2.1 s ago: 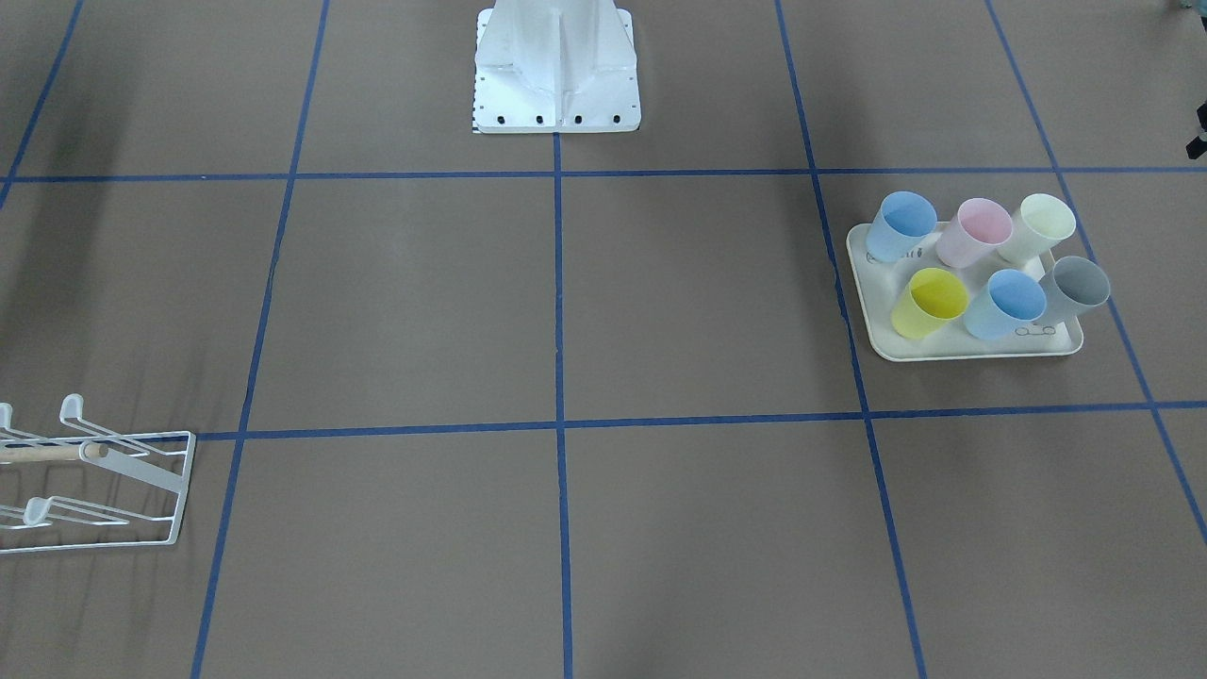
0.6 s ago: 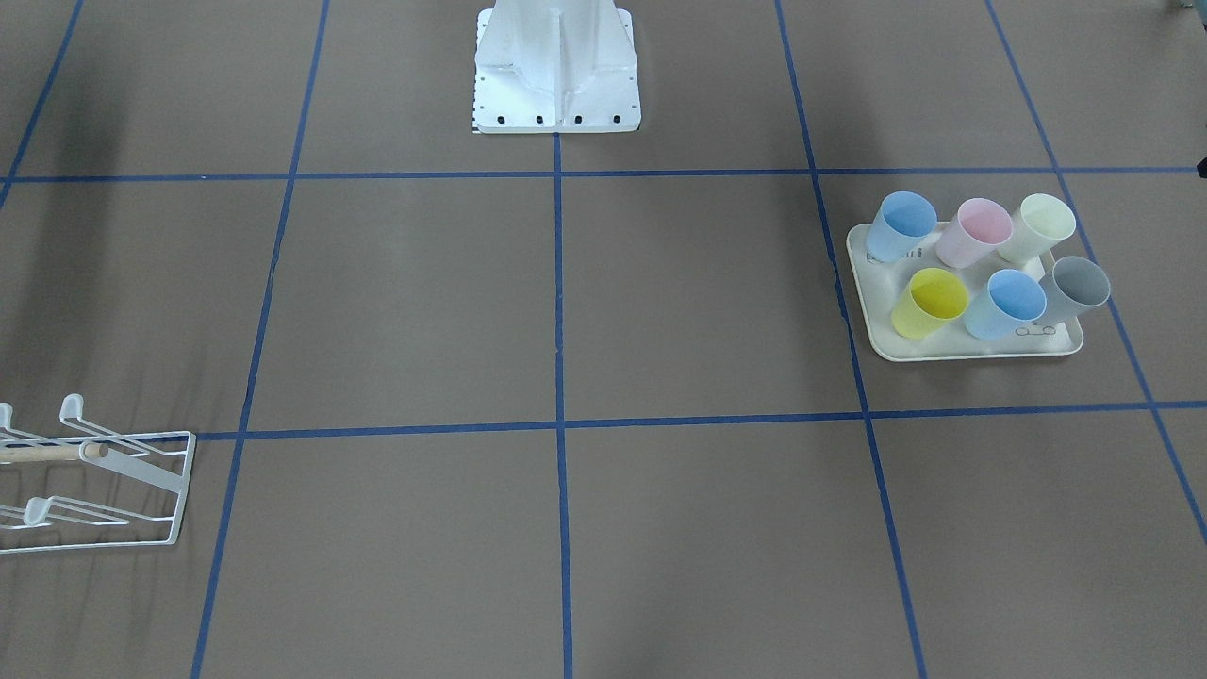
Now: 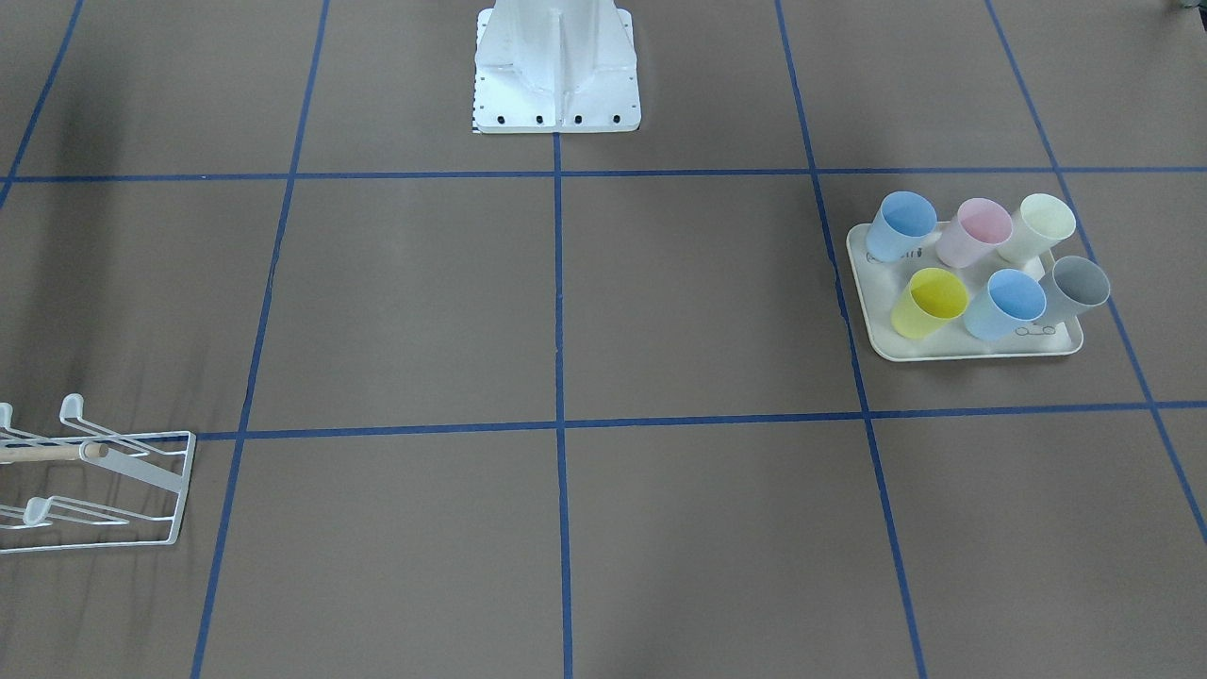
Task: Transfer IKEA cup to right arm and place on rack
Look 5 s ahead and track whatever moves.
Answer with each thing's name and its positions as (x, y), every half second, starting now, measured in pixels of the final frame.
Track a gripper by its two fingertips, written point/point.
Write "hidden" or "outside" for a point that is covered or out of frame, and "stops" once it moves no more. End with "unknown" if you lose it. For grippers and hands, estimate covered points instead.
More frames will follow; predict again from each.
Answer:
grey plastic cup: (1071, 292) (1071, 292) (1071, 292) (1071, 292) (1071, 292) (1070, 292) (1068, 290) (1066, 289) (1089, 292) (1119, 297) (1097, 282)
robot's left gripper: outside outside outside outside/(1162, 258) (1191, 295)/(1119, 265) (1157, 303)/(1089, 275) (1130, 305)/(1082, 285) (1098, 301)/(1089, 297) (1094, 310)/(1093, 309) (1181, 312)/(1179, 312) (1179, 281)/(1177, 281)
robot's right gripper: outside outside outside outside (64, 182)/outside (103, 191)/(32, 227) (109, 192)/(38, 229) (110, 193)/(38, 229) (112, 193)/(41, 231) (131, 197)/(63, 241) (206, 214)/(143, 268)

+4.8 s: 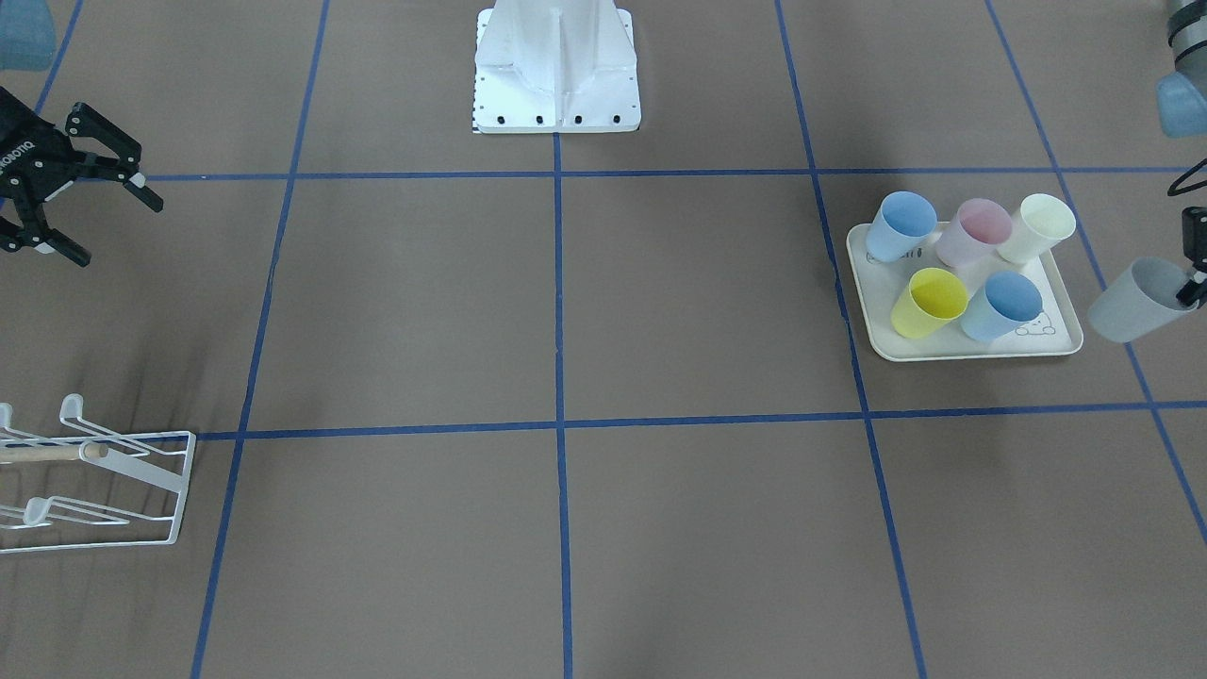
grey plastic cup: (1139, 300) (1005, 242) (870, 188) (734, 177) (613, 165) (597, 139) (583, 120) (573, 124) stops
robot's left gripper: (1187, 295)/(1186, 295) (1100, 241)/(1099, 241) (917, 195)/(916, 195) (745, 210)/(744, 209) (653, 171)/(652, 170) (632, 141)/(631, 140) (622, 137)/(622, 136) (613, 136)/(612, 135) stops
robot's right gripper: (175, 213)/(109, 264) (293, 204)/(238, 263) (430, 207)/(368, 269) (518, 188)/(465, 245) (549, 155)/(511, 214) (562, 133)/(530, 195) (568, 124)/(536, 186) (571, 116)/(540, 179) (575, 106)/(546, 169) stops

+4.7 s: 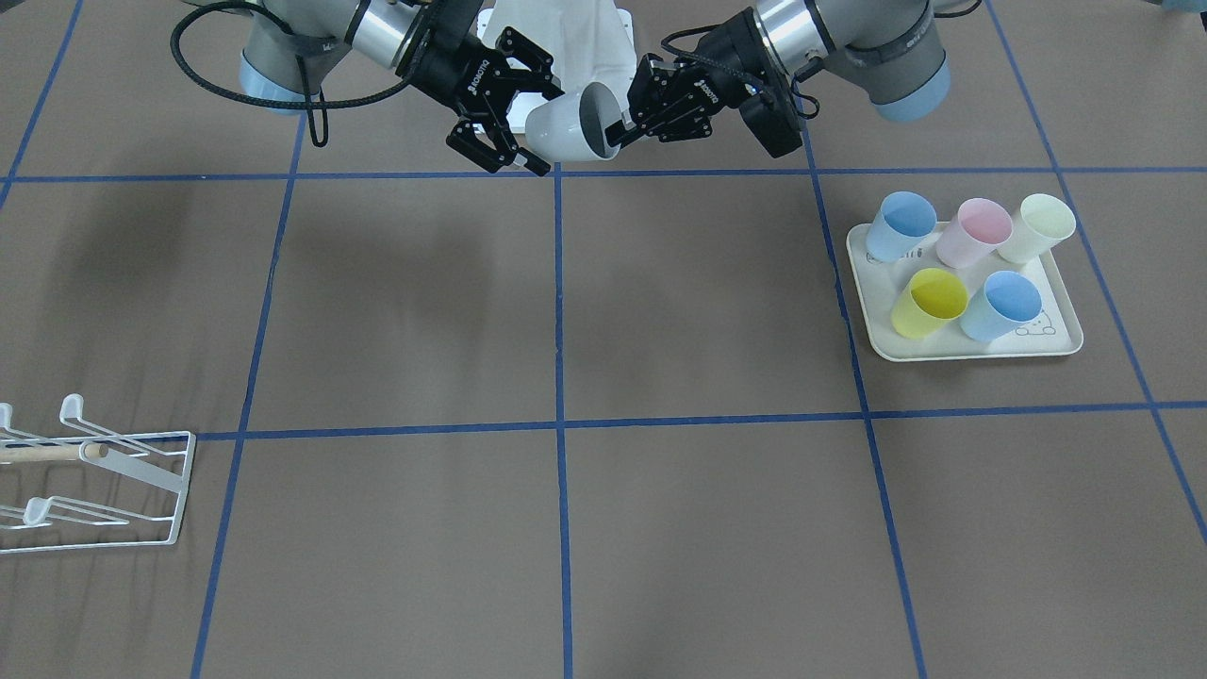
grey plastic cup: (573, 124) (572, 128) (570, 132) (553, 153) (520, 191) (479, 236) (379, 281) (215, 322) (52, 363) hidden hidden
robot's left gripper: (613, 141)/(613, 140) (614, 142)/(613, 141) (626, 149)/(603, 128) (683, 175)/(639, 135) (816, 217)/(771, 179) (966, 241)/(910, 204) (1032, 243)/(970, 207) stops
robot's right gripper: (573, 111)/(547, 168) (575, 112)/(551, 165) (572, 119)/(551, 166) (565, 125)/(544, 171) (530, 164)/(504, 209) (477, 223)/(442, 265) (393, 280)/(349, 318) (195, 318)/(135, 352) (10, 338)/outside outside outside

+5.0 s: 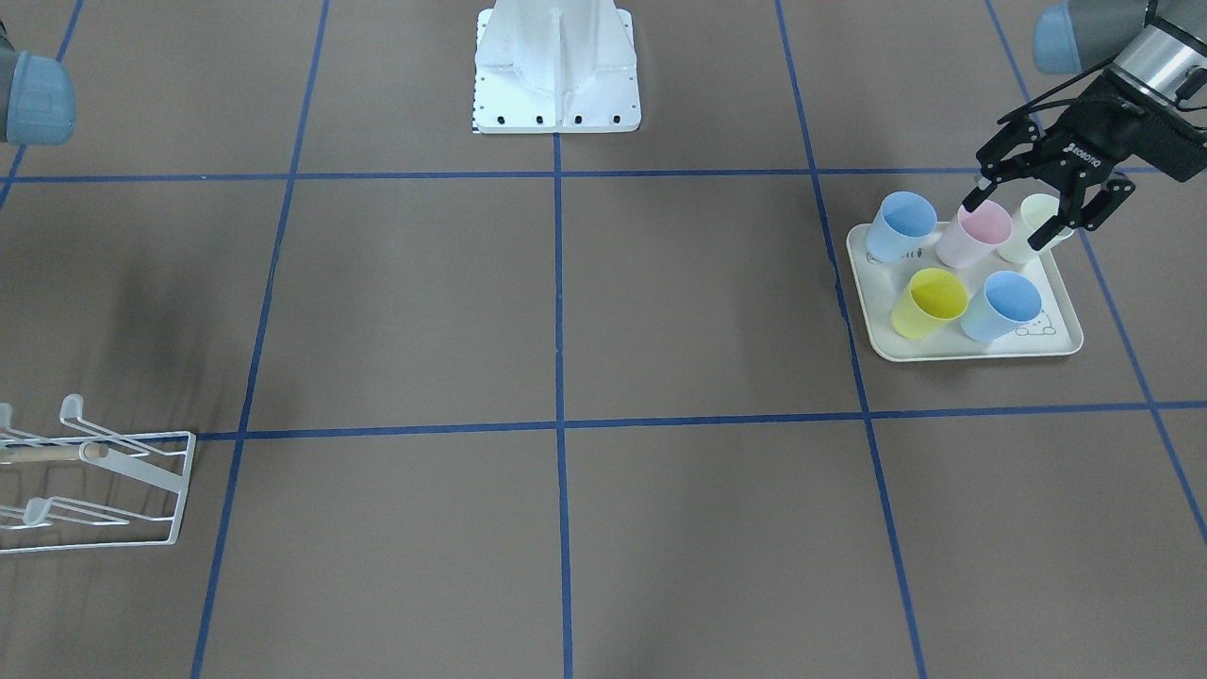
grey plastic cup: hidden hidden hidden hidden hidden hidden (1, 504) (8, 524) (13, 539) stops
robot's left gripper: (1031, 244)/(969, 209) (1030, 245)/(969, 209) (1029, 245)/(968, 209) (1029, 247)/(968, 211) (1030, 247)/(969, 212) (1030, 247)/(969, 212) (1030, 249)/(969, 214) (1030, 250)/(970, 215) (1030, 251)/(969, 216) (1035, 250)/(972, 215) (1064, 264)/(995, 231)
robot's right gripper: outside outside outside outside outside outside outside outside outside (15, 448)/outside (172, 375)/(98, 432)

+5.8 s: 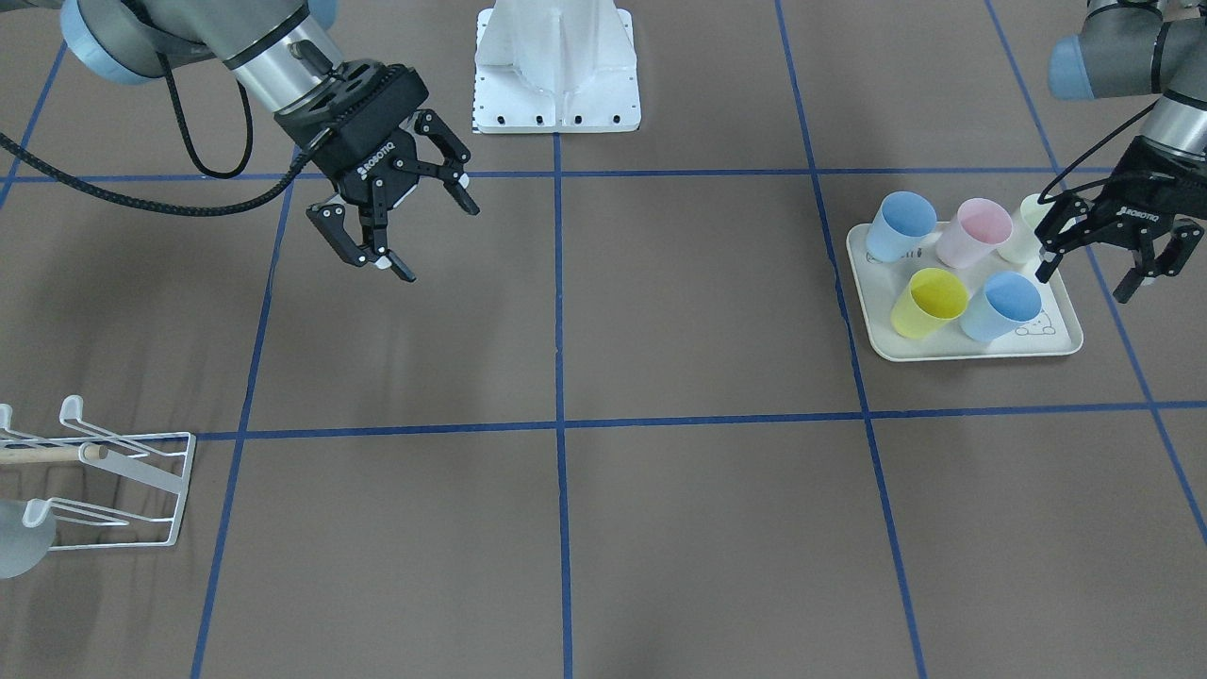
light blue plastic cup: (1001, 306) (1001, 306) (1001, 306) (1001, 306) (1002, 306) (1011, 307) (1032, 278) (964, 198) (851, 112) (765, 98) (681, 87)
robot's left gripper: (1118, 298)/(1044, 279) (1110, 313)/(1041, 294) (1067, 314)/(1023, 299) (1047, 313)/(1024, 305) (1038, 311)/(1032, 309) (1047, 312)/(1046, 311) (1082, 288)/(1081, 287) (1011, 196)/(1010, 195) (898, 133)/(896, 132) (788, 102)/(787, 100) (695, 105)/(695, 104)
robot's right gripper: (463, 220)/(403, 280) (496, 190)/(443, 256) (499, 189)/(447, 255) (498, 191)/(446, 256) (498, 192)/(446, 258) (502, 198)/(453, 262) (508, 201)/(465, 266) (545, 176)/(508, 241) (569, 130)/(543, 197) (577, 102)/(560, 169) (581, 95)/(564, 163)

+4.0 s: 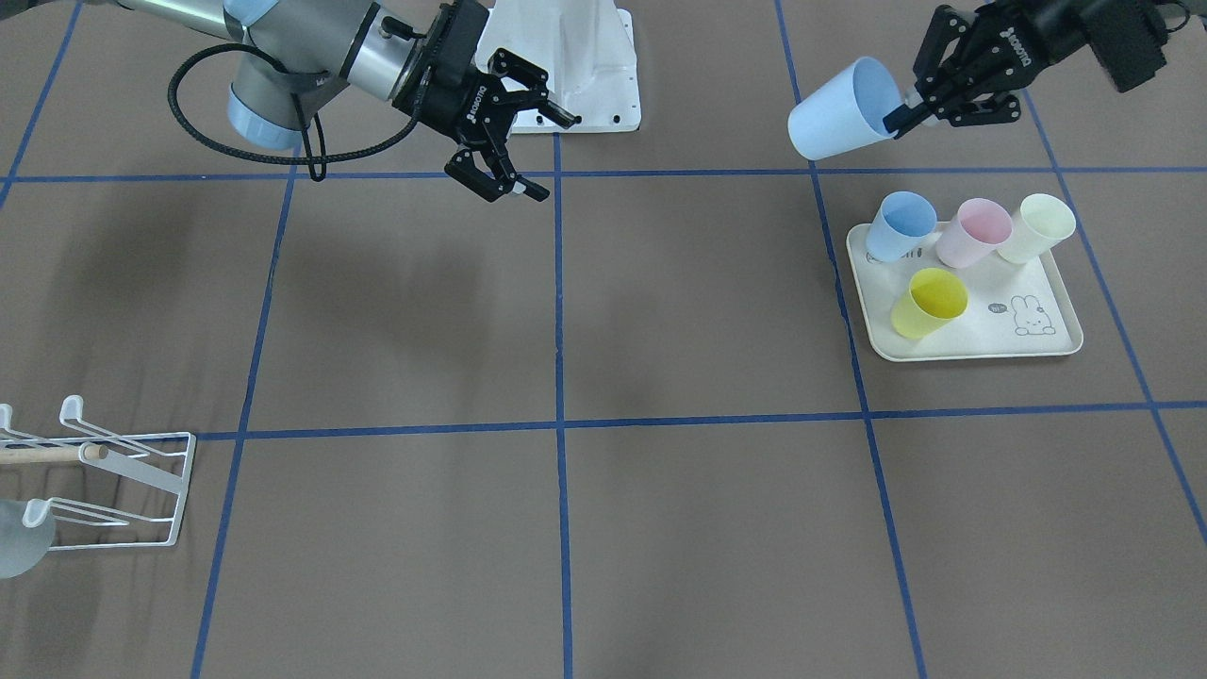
light blue plastic cup: (847, 109) (763, 98) (679, 87) (630, 86) (616, 96) (602, 106) (598, 108) stops
robot's left gripper: (895, 132)/(893, 130) (785, 102)/(784, 100) (694, 105)/(693, 104) (663, 119)/(663, 118) (652, 130)/(651, 128) (643, 127)/(643, 126) (637, 125)/(636, 124) (635, 125)/(634, 124) (634, 126)/(633, 125) (629, 122)/(624, 116) (650, 138)/(614, 85)
robot's right gripper: (569, 129)/(544, 196) (577, 102)/(560, 169) (581, 95)/(564, 163) (582, 94)/(566, 161) (583, 93)/(567, 160) (584, 92)/(568, 159) (584, 93)/(568, 160) (586, 97)/(570, 159) (588, 101)/(575, 154) stops

